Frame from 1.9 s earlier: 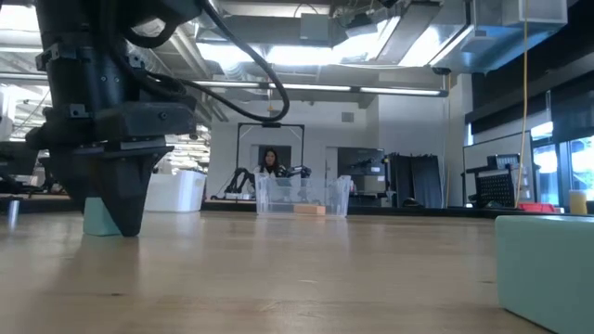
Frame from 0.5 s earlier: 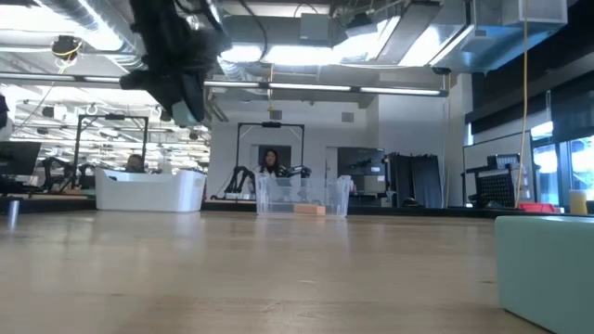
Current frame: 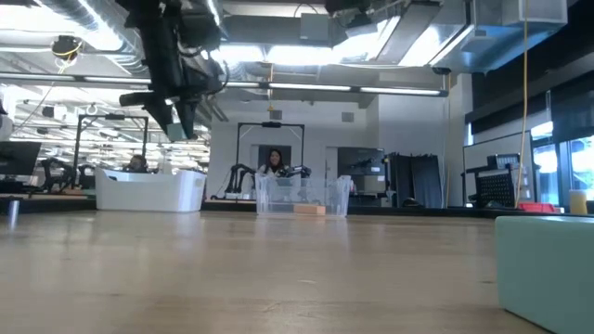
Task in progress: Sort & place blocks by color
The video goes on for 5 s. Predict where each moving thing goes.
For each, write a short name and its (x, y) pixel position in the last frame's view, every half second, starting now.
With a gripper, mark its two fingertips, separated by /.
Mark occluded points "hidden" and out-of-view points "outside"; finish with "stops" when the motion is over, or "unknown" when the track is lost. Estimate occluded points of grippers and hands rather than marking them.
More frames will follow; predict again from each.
small mint green block: (177, 132) (164, 154) (164, 182) hidden hidden hidden hidden hidden hidden hidden hidden
robot's left gripper: (178, 140)/(189, 138) (164, 160)/(175, 159) (163, 189)/(174, 189) (161, 189)/(178, 190) (183, 141)/(199, 137) (196, 92)/(207, 81) (175, 81)/(177, 65) (147, 58)/(142, 32) (113, 14)/outside (108, 8)/outside (110, 9)/outside
robot's right gripper: outside/(329, 9) (319, 15)/(323, 21) (318, 13)/(323, 21) (319, 14)/(324, 22) (320, 15)/(323, 22) (375, 24)/(363, 38) outside/(443, 5) outside/(514, 15) outside/(521, 81) outside/(582, 47) outside

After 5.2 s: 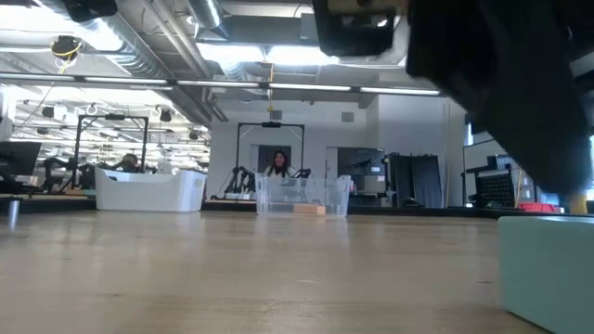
long mint green block: (558, 276) (552, 276) (547, 276) (491, 250) (357, 186) (247, 123) (231, 60) (214, 24) (206, 11) stops
robot's left gripper: (111, 9)/outside (111, 10)/outside (111, 9)/outside (111, 9)/outside (111, 9)/outside (111, 8)/outside (166, 2)/outside (179, 10)/outside outside outside outside
robot's right gripper: outside outside outside outside (497, 316)/(399, 288) (240, 128)/(232, 118) (231, 63)/(234, 51) (205, 23)/(210, 14) (206, 3)/outside outside outside

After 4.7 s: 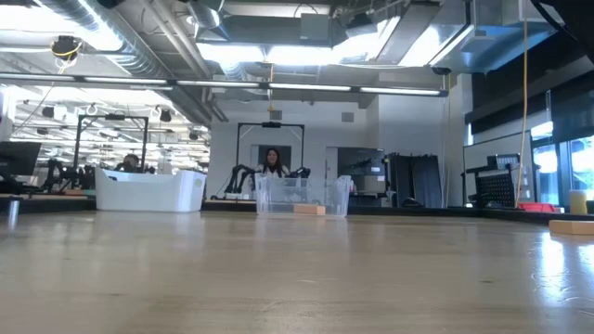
long mint green block: (205, 10) (205, 10) (204, 10) (204, 10) (201, 10) (192, 12) (176, 41) (161, 86) (163, 127) (164, 167) (168, 178)
robot's left gripper: outside outside outside outside outside (193, 2)/outside (179, 38)/(189, 31) (154, 81)/(165, 79) (153, 129)/(165, 129) (160, 163)/(171, 164) (164, 177)/(176, 179)

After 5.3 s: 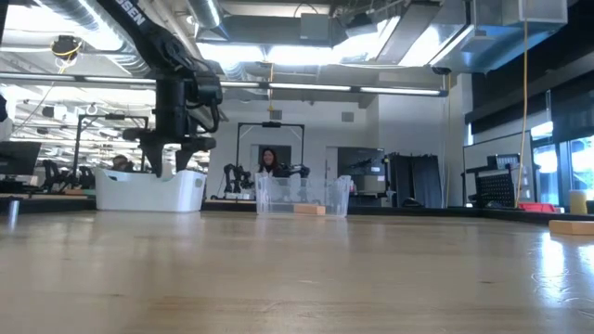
orange block: (576, 227) (576, 227) (576, 227) (576, 227) (576, 227) (576, 227) (576, 227) (576, 227) (537, 226) (501, 225) (501, 225)
robot's left gripper: (161, 176)/(179, 179) (179, 141)/(196, 140) (199, 75)/(208, 63) (201, 65)/(208, 49) (201, 65)/(209, 49) (201, 66)/(209, 52) stops
robot's right gripper: outside outside outside outside/(567, 81) outside/(572, 170) (583, 200)/(561, 199) (540, 200)/(558, 199) (553, 212)/(587, 212) (516, 215)/(543, 222) (449, 184)/(461, 197) (457, 136)/(451, 147)

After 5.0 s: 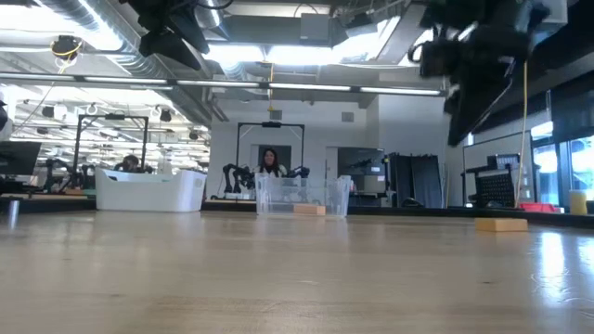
orange block: (501, 225) (501, 225) (501, 225) (493, 224) (484, 223) (479, 223) (477, 223) (477, 223) (455, 213) (410, 173) (348, 127)
robot's right gripper: (457, 136)/(451, 147) (508, 126)/(489, 131) (512, 182)/(483, 182) (512, 227)/(482, 223) (487, 218)/(460, 211) (483, 222)/(458, 215) (480, 233)/(456, 228) (480, 236)/(456, 231) (471, 232)/(455, 229) (401, 182)/(394, 180) (324, 98)/(326, 98)

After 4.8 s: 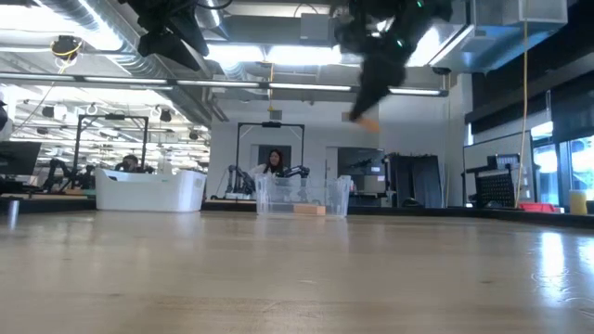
orange block: (366, 122) (322, 135) (317, 158) (323, 185) (323, 210) stops
robot's left gripper: (199, 68)/(208, 56) (199, 68)/(208, 56) (199, 68)/(208, 57) (199, 68)/(209, 56) (199, 68)/(209, 56) (194, 72)/(203, 60) (180, 76)/(181, 61) (179, 69)/(176, 51) (180, 67)/(178, 48) (193, 59)/(193, 39) (192, 54)/(190, 32)
robot's right gripper: (353, 123)/(352, 122) (302, 120)/(306, 119) (302, 155)/(306, 155) (309, 188)/(314, 187) (315, 181)/(323, 181) (327, 101)/(331, 107) outside/(367, 2) outside outside outside outside

